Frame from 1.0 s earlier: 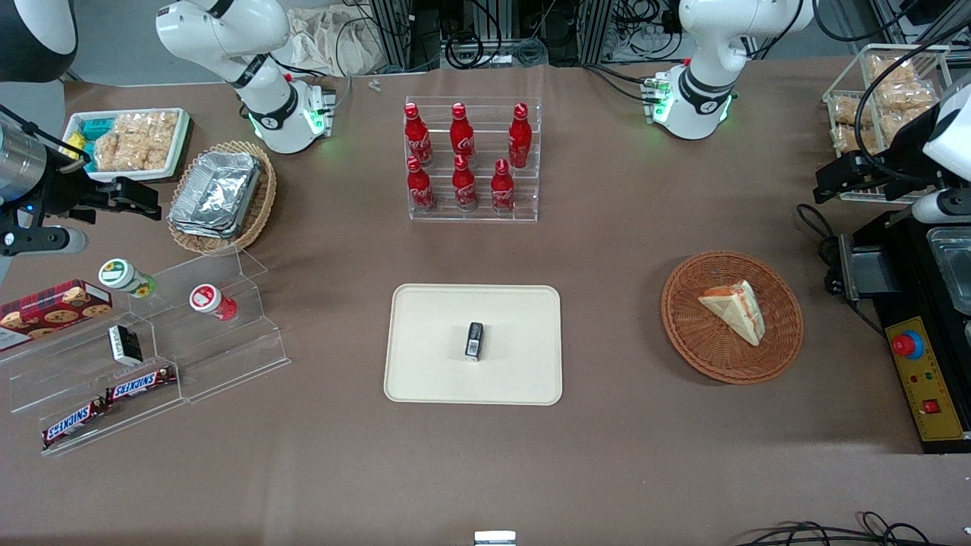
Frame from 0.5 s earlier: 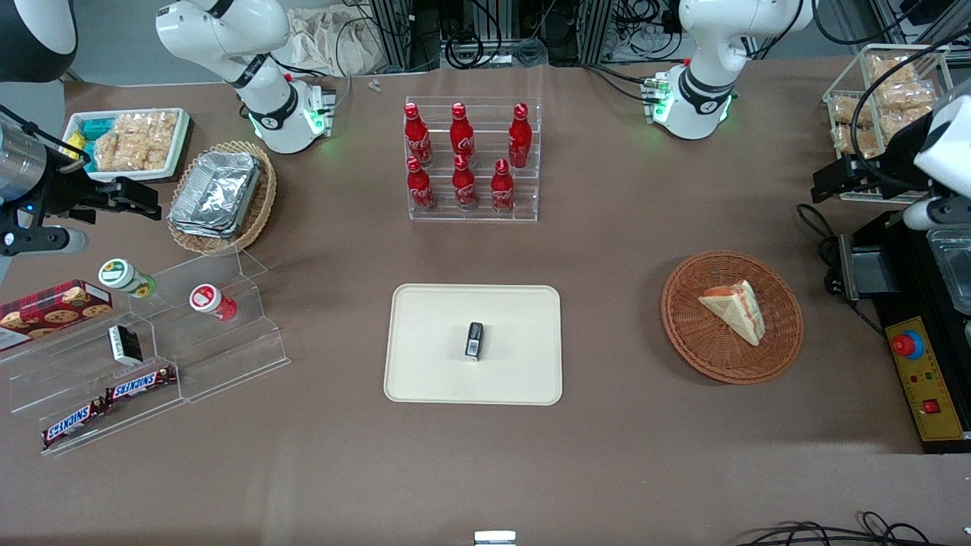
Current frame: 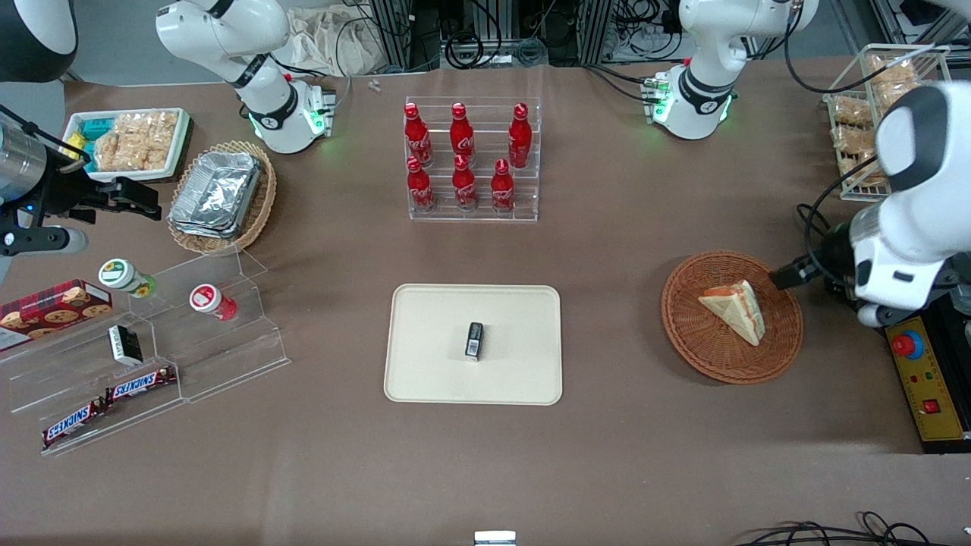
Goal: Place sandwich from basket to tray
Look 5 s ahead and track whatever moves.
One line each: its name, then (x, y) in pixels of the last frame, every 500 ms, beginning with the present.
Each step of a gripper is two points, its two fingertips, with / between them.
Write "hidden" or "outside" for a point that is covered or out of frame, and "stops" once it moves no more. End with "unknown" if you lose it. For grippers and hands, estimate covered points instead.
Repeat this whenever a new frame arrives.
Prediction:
triangular wrapped sandwich: (736, 309) (736, 309) (736, 310) (740, 302) (722, 269) (618, 291) (544, 322) (542, 337) stops
gripper: (776, 285)/(818, 259) (744, 318)/(770, 289) (729, 325)/(749, 301) (742, 313)/(751, 302) (722, 271)/(732, 266) (607, 290)/(617, 289) (537, 320)/(546, 320) (537, 334)/(546, 335) (521, 346)/(555, 344) (590, 336)/(641, 323) (684, 307)/(739, 295)

